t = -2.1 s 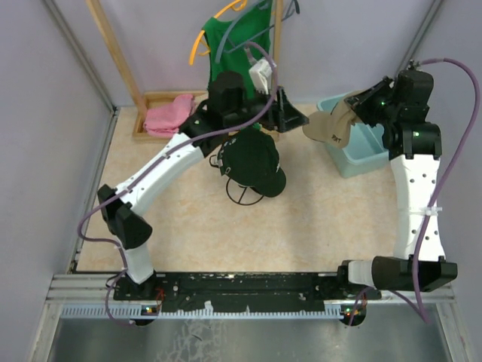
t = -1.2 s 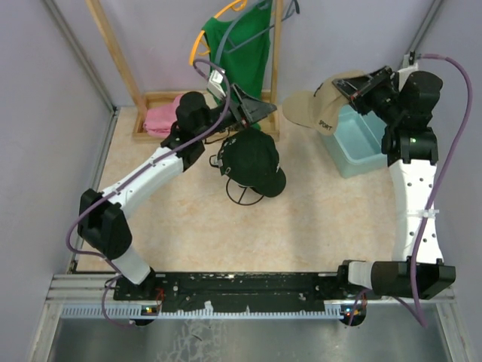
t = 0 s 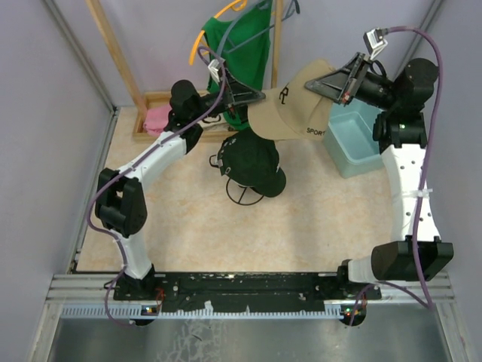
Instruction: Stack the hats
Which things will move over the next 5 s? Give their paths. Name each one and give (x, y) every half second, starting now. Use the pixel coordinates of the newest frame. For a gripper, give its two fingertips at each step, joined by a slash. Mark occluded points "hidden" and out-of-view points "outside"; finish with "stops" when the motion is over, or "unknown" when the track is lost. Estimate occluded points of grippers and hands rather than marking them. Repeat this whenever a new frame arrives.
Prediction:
tan baseball cap: (294, 104) (291, 109) (287, 84) (281, 52) (289, 47) (302, 50) (303, 62) (293, 71) (285, 75) (282, 84) (292, 81)
robot's left gripper: (267, 108)/(266, 95) (275, 105)/(275, 105) (268, 89)/(268, 89) (251, 58)/(251, 58) (277, 65)/(277, 65) (275, 70)/(273, 67) (250, 82)/(243, 77) (252, 109)/(245, 102) (254, 111)/(247, 103) (258, 104)/(258, 104) (280, 98)/(280, 98)
robot's right gripper: (304, 84)/(305, 84) (297, 94)/(297, 95) (318, 67)/(325, 74) (322, 95)/(330, 107) (307, 86)/(309, 97) (302, 84)/(302, 84) (308, 91)/(307, 91) (303, 100)/(302, 101) (296, 106)/(295, 106) (292, 116)/(292, 116) (307, 115)/(305, 120)

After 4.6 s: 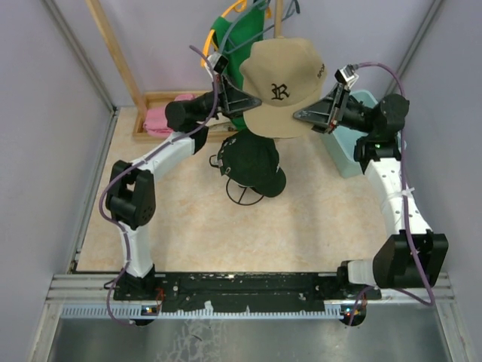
tan baseball cap: (282, 86) (297, 79) (290, 66) (286, 63) (286, 65) (288, 68) (288, 69) (286, 77) (282, 92) (278, 101) (277, 104)
robot's left gripper: (263, 102)/(263, 102) (283, 94)/(283, 94) (285, 89)/(285, 89) (278, 88)/(278, 88) (281, 90)/(281, 90) (283, 92)/(283, 92) (283, 94)/(283, 94) (282, 97)/(281, 97) (236, 119)/(237, 119) (207, 149)/(213, 144) (209, 158)/(217, 152)
robot's right gripper: (293, 114)/(292, 117) (308, 119)/(305, 125) (315, 122)/(310, 126) (315, 119)/(313, 124) (318, 109)/(315, 114) (312, 106)/(309, 110) (308, 101)/(307, 102) (310, 98)/(310, 99) (313, 112)/(313, 112) (308, 120)/(308, 120) (306, 120)/(306, 121)

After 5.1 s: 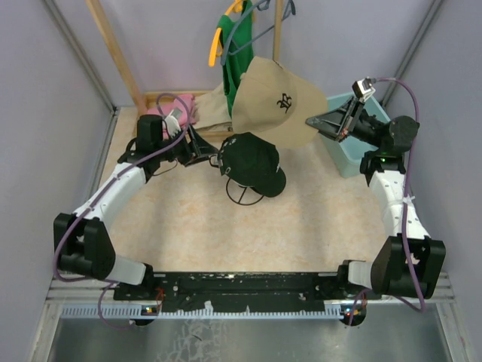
tan baseball cap: (276, 104) (274, 109) (262, 119) (249, 131) (245, 136) (246, 135) (247, 135) (249, 143) (258, 156) (262, 163) (262, 165)
robot's left gripper: (210, 157)/(218, 151) (214, 158)/(223, 152) (221, 157)/(222, 156) (224, 158)/(225, 158) (225, 159)/(225, 159) (224, 158)/(224, 158) (224, 159)/(224, 159) (225, 159)/(225, 159) (225, 162)/(225, 162) (226, 166)/(226, 166) (225, 169)/(225, 169)
robot's right gripper: (306, 120)/(306, 121) (303, 123)/(303, 123) (293, 129)/(292, 129) (274, 140)/(274, 140) (283, 146)/(283, 146) (292, 154)/(292, 155) (284, 141)/(284, 142) (277, 151)/(277, 152) (295, 163)/(295, 163) (295, 177)/(295, 177) (295, 176)/(295, 177)

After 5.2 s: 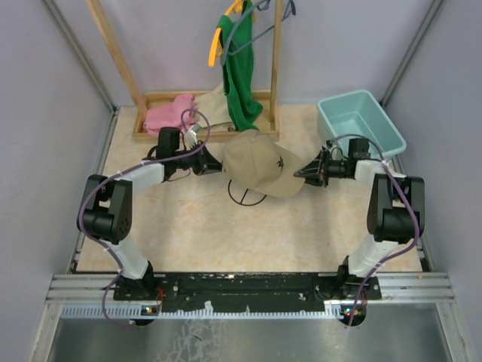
teal plastic bin: (359, 133) (363, 131) (363, 131) (363, 131) (358, 125) (341, 107) stops
robot's left gripper: (225, 169)/(225, 169) (215, 164)/(219, 161) (193, 153)/(201, 147) (186, 155)/(201, 144) (186, 154)/(202, 144) (176, 154)/(193, 144) (147, 170)/(169, 159) (148, 190)/(171, 188) (147, 170)/(170, 170) stops
robot's right gripper: (295, 176)/(296, 178) (301, 167)/(306, 174) (308, 163)/(314, 169) (361, 184)/(361, 185) (372, 166)/(372, 166) (344, 143)/(345, 143) (337, 164)/(360, 177) (336, 167)/(360, 180) (330, 180)/(355, 186) (322, 185)/(346, 187) (323, 173)/(349, 175)

